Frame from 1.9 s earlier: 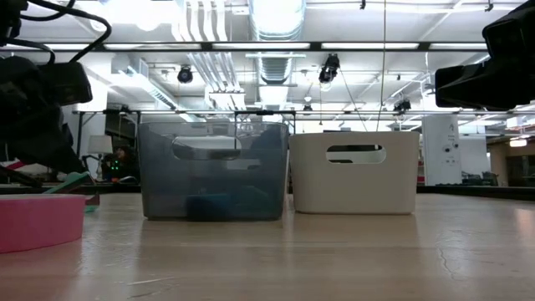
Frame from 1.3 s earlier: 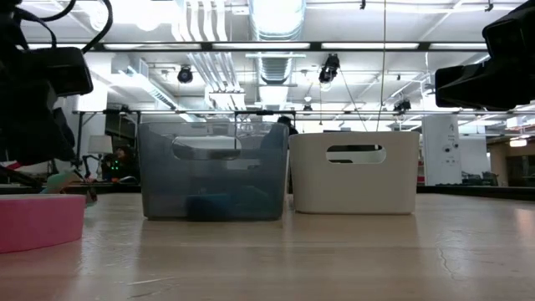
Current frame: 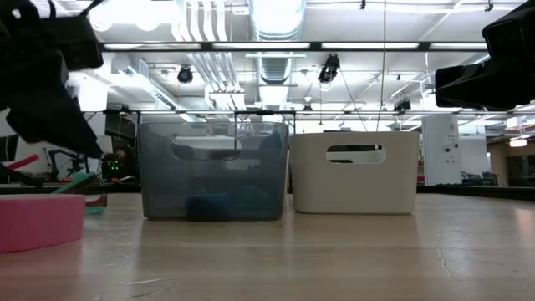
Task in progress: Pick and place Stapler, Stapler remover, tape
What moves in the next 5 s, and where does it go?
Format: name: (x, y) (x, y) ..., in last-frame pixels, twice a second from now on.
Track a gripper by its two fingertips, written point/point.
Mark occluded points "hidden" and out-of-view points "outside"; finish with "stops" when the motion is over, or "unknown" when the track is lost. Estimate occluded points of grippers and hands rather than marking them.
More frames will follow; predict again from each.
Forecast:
green stapler: (79, 194) (79, 194) (89, 194) (90, 195) (90, 195) (90, 196) (114, 147) (171, 113) (237, 129) (240, 169) (242, 196)
robot's left gripper: (98, 146)/(95, 132) (71, 164)/(66, 167) (79, 159)/(76, 162) (93, 167)/(92, 173) (103, 166)/(104, 171) (100, 170)/(100, 170) (118, 121)/(118, 121) (171, 88)/(171, 88) (234, 104)/(234, 104) (244, 134)/(245, 134) (254, 124)/(260, 118)

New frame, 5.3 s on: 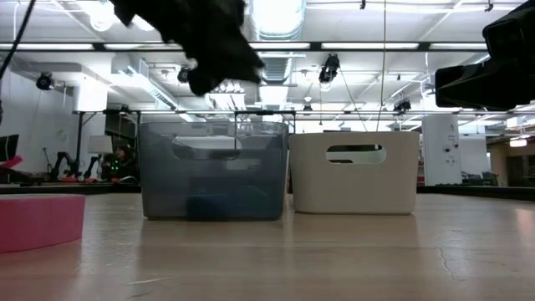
pink tape roll: (22, 223) (22, 223) (22, 223) (22, 223) (20, 223) (9, 217) (68, 89) (258, 37) (319, 81) (343, 123) hidden
robot's left gripper: (257, 77)/(260, 65) outside (62, 56)/(56, 28) (49, 154)/(42, 139) (44, 194)/(36, 188) (38, 205)/(34, 204) (90, 114)/(87, 107) (246, 25)/(251, 20) (305, 80)/(309, 76) (329, 118)/(334, 115) (325, 151)/(330, 150)

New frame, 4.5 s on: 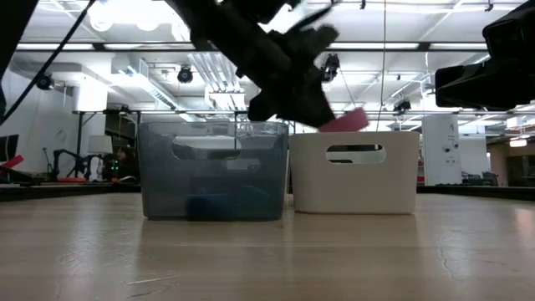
red tape roll: hidden hidden hidden hidden hidden hidden hidden (0, 230) (210, 135) (310, 132) (324, 165)
robot's left gripper: (326, 123)/(330, 120) (324, 152)/(330, 151) (319, 152)/(330, 149) (272, 82)/(278, 71) outside outside outside outside (248, 56)/(252, 55) (299, 113)/(303, 112) (313, 140)/(320, 137)

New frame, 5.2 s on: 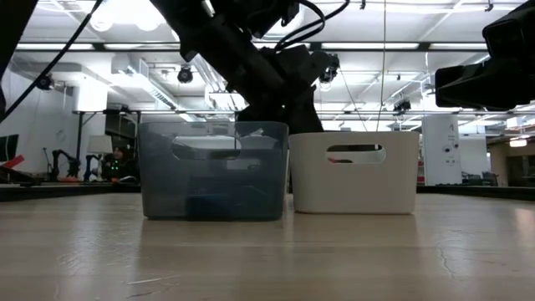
robot's left gripper: (312, 140)/(321, 137) (325, 88)/(326, 88) (279, 39)/(279, 38) (191, 42)/(190, 41) (156, 63)/(156, 62) (144, 69)/(142, 67) stops

